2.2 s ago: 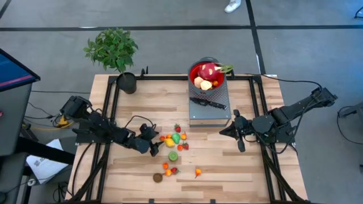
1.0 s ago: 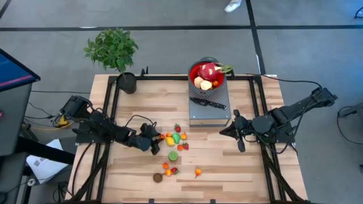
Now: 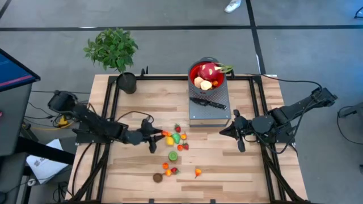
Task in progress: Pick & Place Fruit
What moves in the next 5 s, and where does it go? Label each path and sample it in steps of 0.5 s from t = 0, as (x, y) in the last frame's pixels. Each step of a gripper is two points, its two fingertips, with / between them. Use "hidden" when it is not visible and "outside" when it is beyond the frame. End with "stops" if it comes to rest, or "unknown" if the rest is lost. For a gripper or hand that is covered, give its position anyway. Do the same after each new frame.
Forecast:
small orange-red tomato: (164, 133) (161, 124) (166, 112) (176, 93) (188, 85) (195, 79) (196, 76) (196, 79) (197, 84) stops
robot's left gripper: (164, 132)/(165, 136) (160, 122)/(162, 126) (166, 110)/(168, 114) (175, 92)/(178, 95) (188, 82)/(191, 86) (196, 78)/(199, 81) (194, 72)/(197, 75) (192, 70)/(198, 76) (192, 71)/(198, 77) (182, 85)/(185, 89) (185, 101)/(185, 103)
robot's right gripper: (220, 133)/(220, 133) (220, 133)/(220, 133) (219, 123)/(219, 123) (223, 111)/(223, 111) (224, 104)/(224, 104) (225, 103)/(225, 103) (225, 103)/(225, 103) (225, 103)/(225, 103) (225, 103)/(225, 103) (225, 103)/(225, 103) (224, 111)/(224, 111)

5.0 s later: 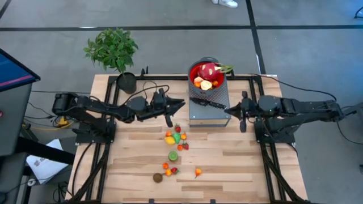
robot's left gripper: (185, 101)/(185, 103) (185, 109)/(185, 111) (178, 118)/(179, 118) (174, 129)/(174, 129) (173, 131)/(173, 131) (174, 137)/(174, 137) (175, 134)/(175, 137) (174, 129)/(176, 140) (167, 133)/(169, 143) (169, 133)/(170, 143) (171, 136)/(172, 145)
robot's right gripper: (224, 111)/(224, 111) (217, 127)/(217, 127) stops

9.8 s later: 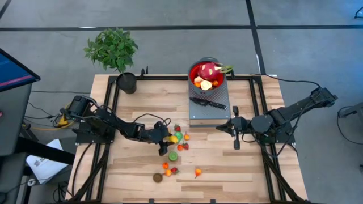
yellow lemon: (173, 139) (174, 128) (174, 103) (182, 82) (193, 72) (195, 72) (195, 75) (194, 78) stops
robot's left gripper: (173, 136)/(174, 143) (175, 130)/(177, 137) (172, 98)/(175, 104) (180, 80)/(185, 86) (191, 69)/(197, 74) (194, 70)/(199, 74) (193, 71)/(198, 76) (193, 71)/(199, 76) (195, 70)/(199, 75) (182, 78)/(184, 81) (180, 98)/(180, 99)
robot's right gripper: (216, 128)/(216, 128) (217, 128)/(217, 128) (220, 123)/(220, 123) (218, 110)/(218, 110) (219, 99)/(219, 99) stops

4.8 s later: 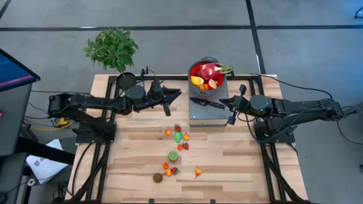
robot's left gripper: (181, 90)/(182, 92) (177, 107)/(177, 108) (175, 124)/(175, 125) (170, 144)/(170, 144) (168, 146)/(168, 146) (169, 140)/(169, 141) (169, 140)/(169, 141) (170, 147)/(170, 148) (176, 158)/(176, 158) (179, 162)/(179, 162) (174, 156)/(174, 157)
robot's right gripper: (219, 100)/(219, 100) (219, 103)/(219, 103) (214, 122)/(214, 122) (205, 139)/(205, 139) (204, 143)/(204, 143) (210, 142)/(210, 142) (218, 140)/(218, 140) stops

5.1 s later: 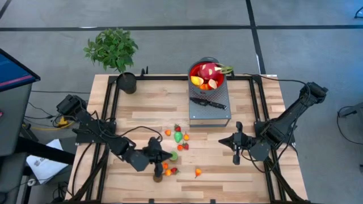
robot's left gripper: (173, 156)/(173, 156) (166, 153)/(166, 153) (167, 148)/(167, 148) (167, 145)/(169, 149) (167, 136)/(173, 144) (166, 142)/(173, 149) (166, 145)/(173, 151) (167, 145)/(174, 151) (169, 145)/(175, 151) (171, 145)/(177, 150) (173, 143)/(180, 150)

